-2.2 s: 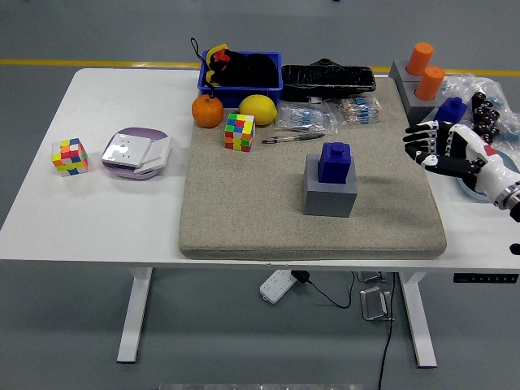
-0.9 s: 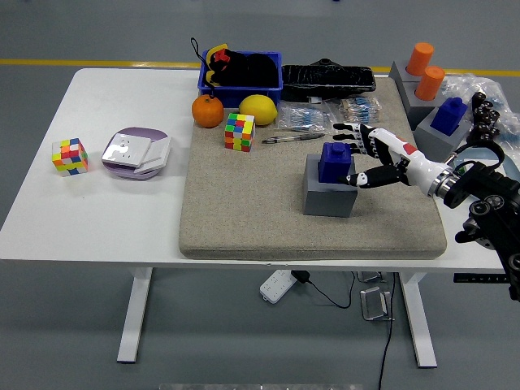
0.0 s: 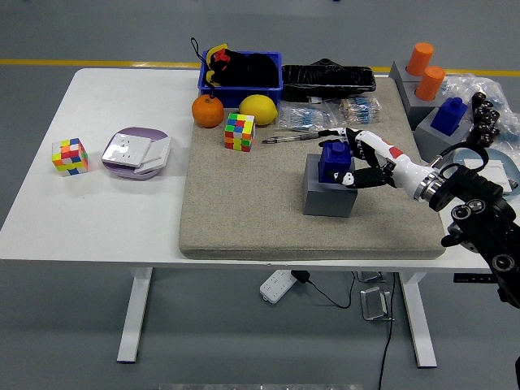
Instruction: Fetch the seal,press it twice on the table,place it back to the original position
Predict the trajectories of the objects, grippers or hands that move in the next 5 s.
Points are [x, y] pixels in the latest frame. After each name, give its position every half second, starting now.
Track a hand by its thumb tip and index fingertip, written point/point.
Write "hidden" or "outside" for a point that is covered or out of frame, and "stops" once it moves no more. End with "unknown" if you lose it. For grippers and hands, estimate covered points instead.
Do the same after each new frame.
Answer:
dark blue seal: [335, 163] [336, 164] [352, 154] [379, 140] [390, 170] [390, 187] [392, 168] [376, 143] [354, 148] [331, 159] [331, 160]
robot hand: [331, 175]/[318, 133] [330, 174]/[319, 137] [348, 164]/[338, 130] [379, 149]/[368, 112] [388, 179]/[379, 145] [388, 195]/[379, 165] [390, 176]/[382, 145] [378, 152]/[367, 119] [355, 157]/[343, 124] [331, 167]/[318, 137] [331, 168]/[317, 138]

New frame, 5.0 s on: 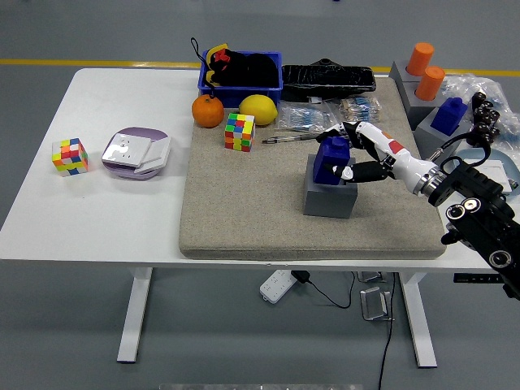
robot hand: [331, 168]/[317, 138] [335, 169]/[321, 140] [335, 170]/[320, 141] [336, 170]/[321, 142] [336, 172]/[321, 145] [333, 173]/[320, 144] [330, 177]/[319, 136] [329, 179]/[321, 131] [336, 171]/[334, 119] [387, 140]/[395, 95] [466, 122]/[479, 88]

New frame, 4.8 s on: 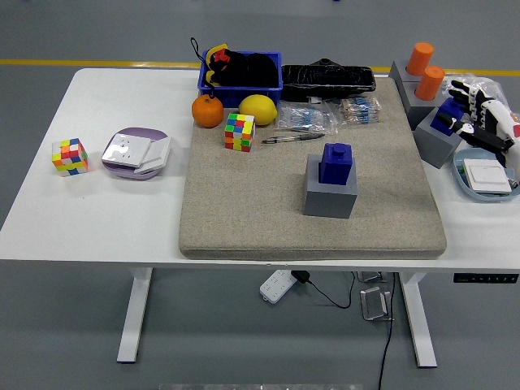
robot hand: [438, 116]/[452, 82] [509, 132]/[518, 97] outside outside outside outside outside outside outside outside outside

